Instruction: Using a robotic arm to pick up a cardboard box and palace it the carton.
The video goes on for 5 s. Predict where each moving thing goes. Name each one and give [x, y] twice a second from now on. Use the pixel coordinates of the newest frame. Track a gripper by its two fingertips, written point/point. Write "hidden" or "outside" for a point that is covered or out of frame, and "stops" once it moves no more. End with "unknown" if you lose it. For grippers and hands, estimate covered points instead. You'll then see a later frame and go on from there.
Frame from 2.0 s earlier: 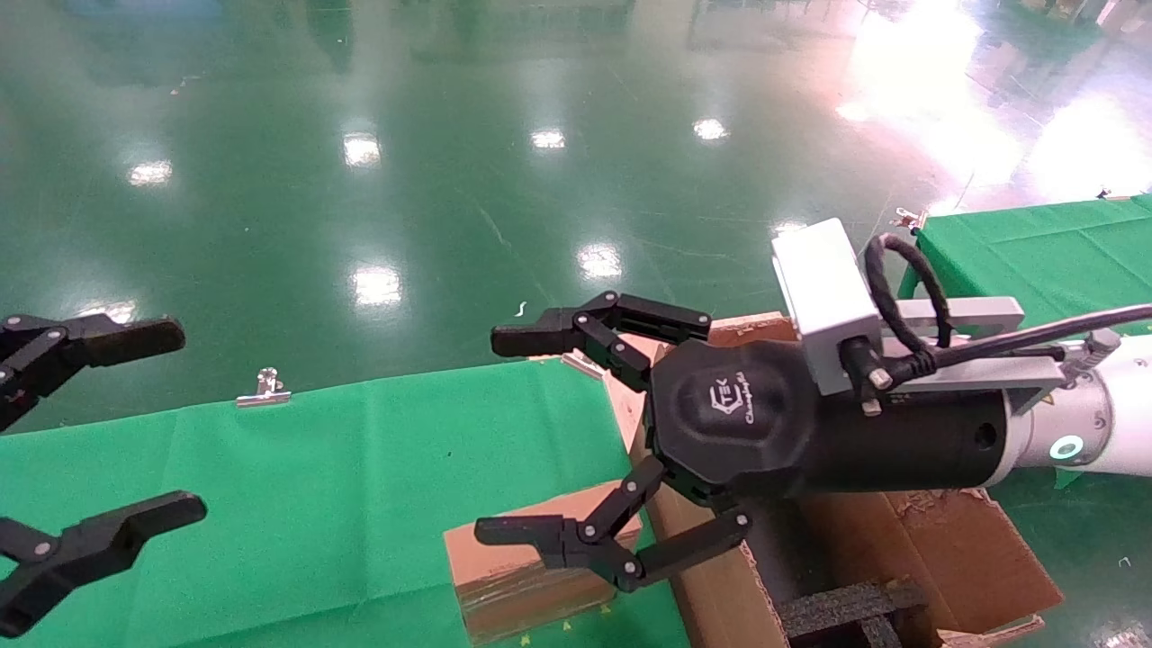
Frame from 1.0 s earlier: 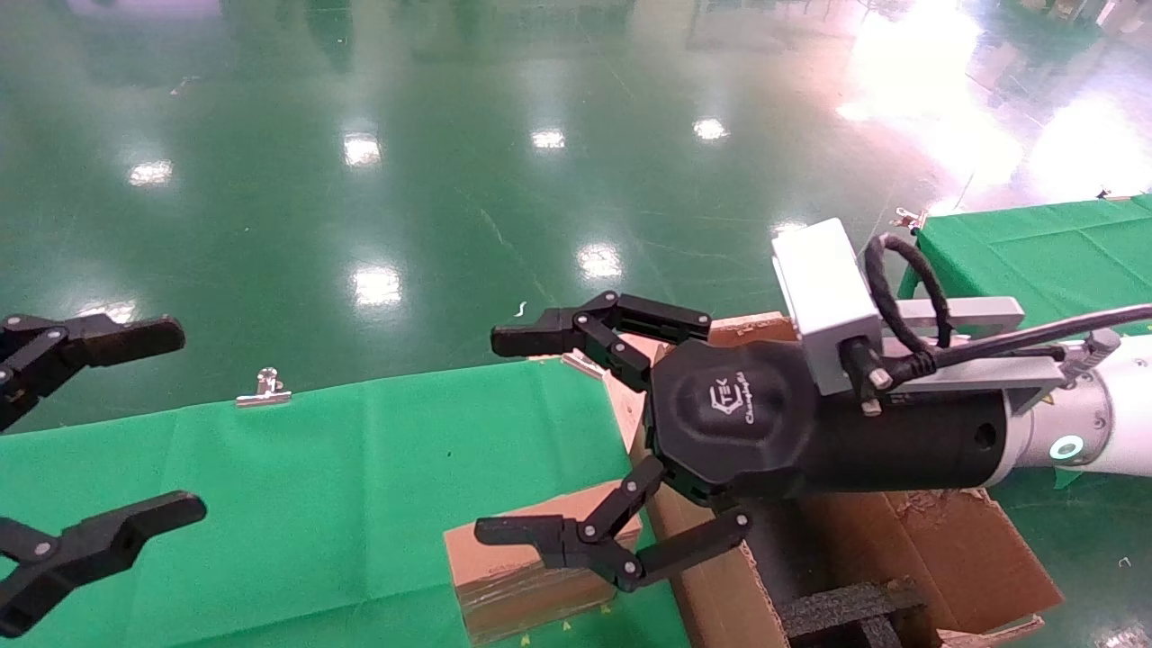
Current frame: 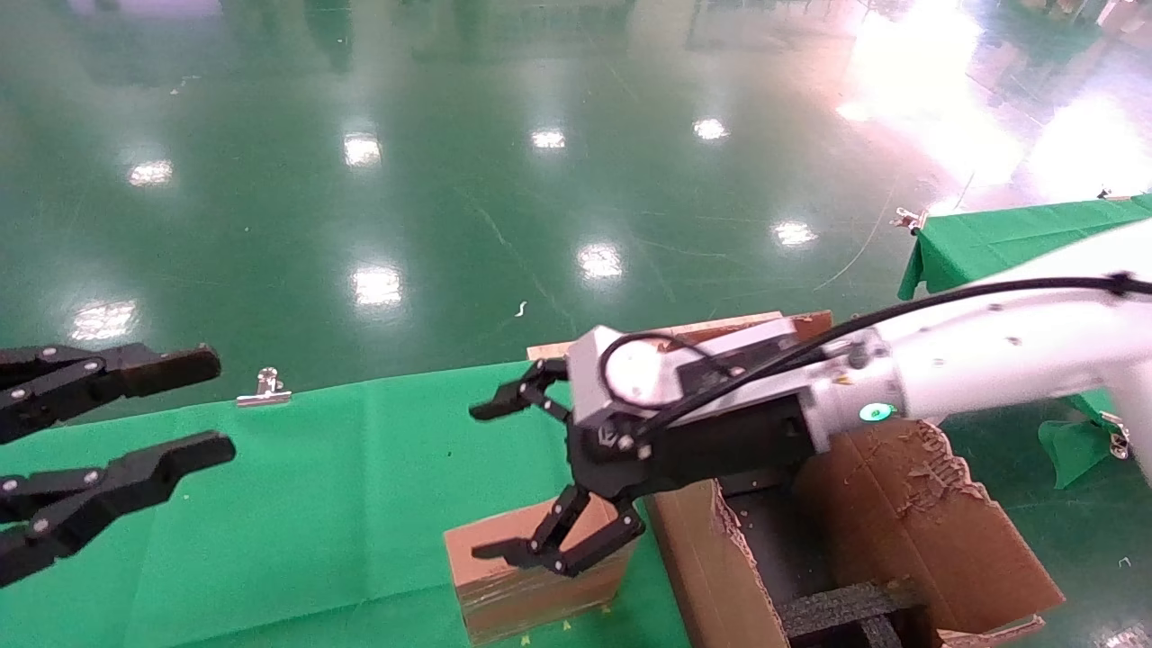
small brown cardboard box: [542, 560] [542, 560] [542, 560] [542, 560] [541, 558] [536, 546] [530, 498] [551, 343] [608, 268] [773, 302] [869, 340]
robot's left gripper: [125, 458]/[109, 368] [132, 423]/[127, 393] [132, 412]/[130, 404] [132, 413]/[130, 402] [131, 431]/[123, 386] [119, 470]/[100, 360] [102, 497]/[78, 347] stops
robot's right gripper: [491, 537]/[486, 428] [531, 574]/[510, 482] [564, 566]/[531, 485] [566, 556]/[531, 479] [560, 552]/[530, 487] [549, 541]/[533, 504] [537, 501]/[528, 481] [575, 329]/[568, 309] [645, 268]/[640, 247] [796, 286]/[794, 267] [905, 344]/[904, 326]

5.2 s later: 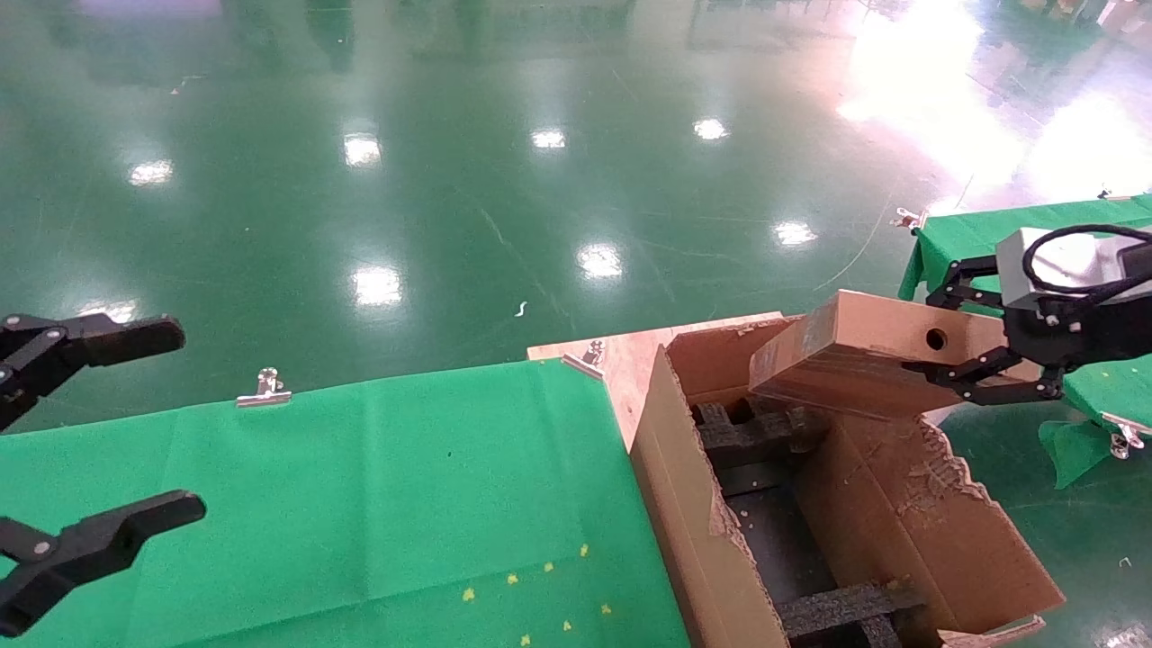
small brown cardboard box: [889, 356] [905, 374] [922, 391] [913, 431] [904, 466] [894, 483] [879, 496] [874, 503] [871, 509] stops
robot's right gripper: [914, 352]/[913, 334] [912, 357]/[915, 343] [935, 377]/[944, 370] [924, 418]/[935, 414] [906, 444]/[918, 440] [890, 460]/[901, 456] [872, 476]/[882, 472] [865, 491]/[876, 487] [865, 505]/[875, 501] [858, 507]/[866, 503] [855, 506]/[869, 498]

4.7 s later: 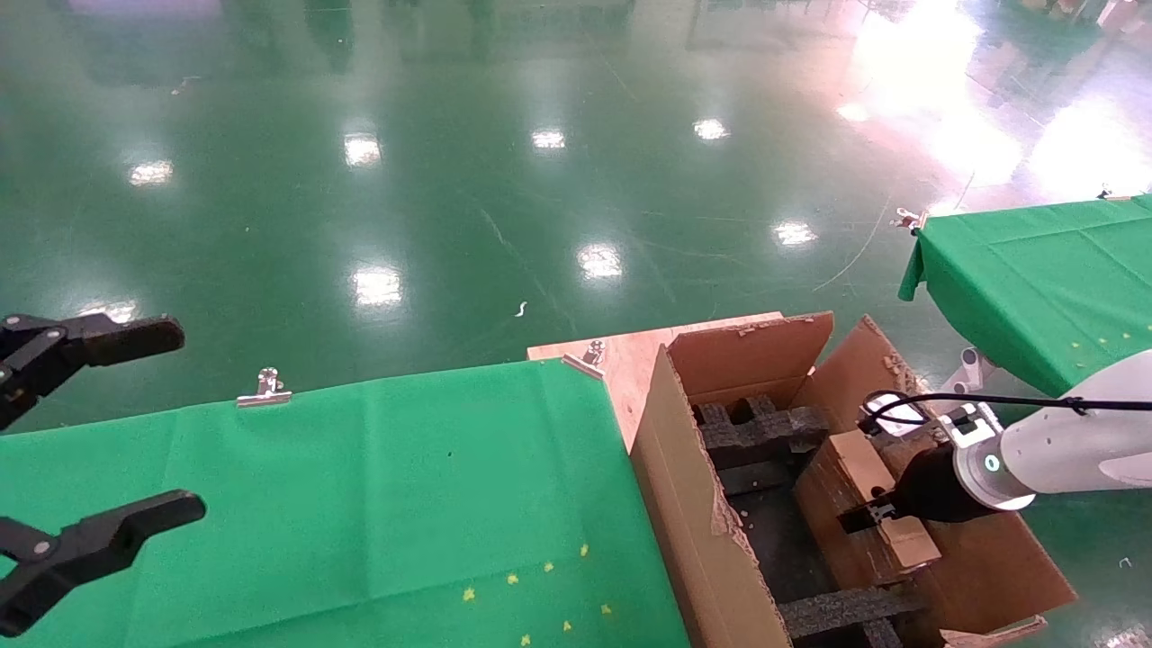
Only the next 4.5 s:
small brown cardboard box: [866, 511] [864, 511] [840, 519] [830, 522] stops
robot's right gripper: [857, 507]/[866, 502] [853, 501]/[873, 491] [842, 460]/[882, 442] [789, 340]/[835, 306] [709, 258]/[751, 207] [696, 264]/[737, 213] [618, 306]/[655, 251] [544, 350]/[576, 282] [499, 402]/[523, 308] [500, 483]/[509, 342]

